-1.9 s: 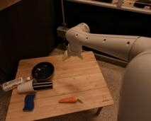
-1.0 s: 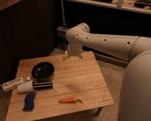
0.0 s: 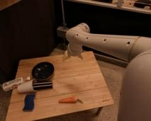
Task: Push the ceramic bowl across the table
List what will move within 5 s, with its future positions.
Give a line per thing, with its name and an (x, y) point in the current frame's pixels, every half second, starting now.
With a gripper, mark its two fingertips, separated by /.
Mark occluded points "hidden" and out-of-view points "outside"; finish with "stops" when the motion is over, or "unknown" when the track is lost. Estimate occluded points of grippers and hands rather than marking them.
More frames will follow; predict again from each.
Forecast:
robot's right gripper: (64, 60)/(80, 58) (64, 59)/(80, 57) (57, 50)/(72, 48) (44, 46)/(59, 41) (34, 50)/(48, 43) (29, 50)/(42, 42) (26, 51)/(39, 44) (25, 53)/(37, 46) (27, 54)/(38, 47) stops

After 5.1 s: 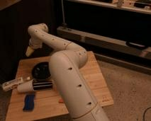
robot's right gripper: (28, 55)/(39, 48) (30, 59)/(41, 51) (29, 59)/(39, 52) (28, 62)/(38, 54) (28, 64)/(37, 56) (28, 67)/(37, 59) (28, 70)/(38, 61) (29, 70)/(38, 62) stops

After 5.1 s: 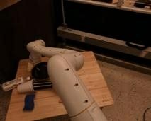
black ceramic bowl: (43, 71) (43, 71) (43, 72) (43, 72) (44, 73) (46, 75) (47, 77) (50, 79) (52, 81) (54, 83) (55, 84)
black can: (43, 85) (43, 85) (43, 85) (43, 86) (43, 86) (43, 88) (44, 91) (44, 94) (44, 96) stops
white paper cup: (26, 87) (26, 87) (26, 87) (26, 87) (26, 88) (26, 89) (26, 90) stops
robot's right gripper: (29, 71)/(38, 62) (29, 72)/(38, 63) (29, 72)/(38, 63) (30, 73)/(39, 63) (31, 74)/(40, 64) (32, 75)/(41, 66) (34, 78)/(43, 68) (36, 79)/(45, 69) (37, 81)/(47, 71) (37, 82)/(48, 72) (38, 83)/(49, 73)

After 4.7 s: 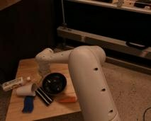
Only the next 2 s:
black ceramic bowl: (54, 84) (55, 84) (57, 86) (58, 87) (59, 89)
robot's right gripper: (38, 83)/(48, 73) (39, 83)/(50, 74) (39, 84)/(50, 75) (40, 86)/(51, 76) (40, 87)/(52, 78)

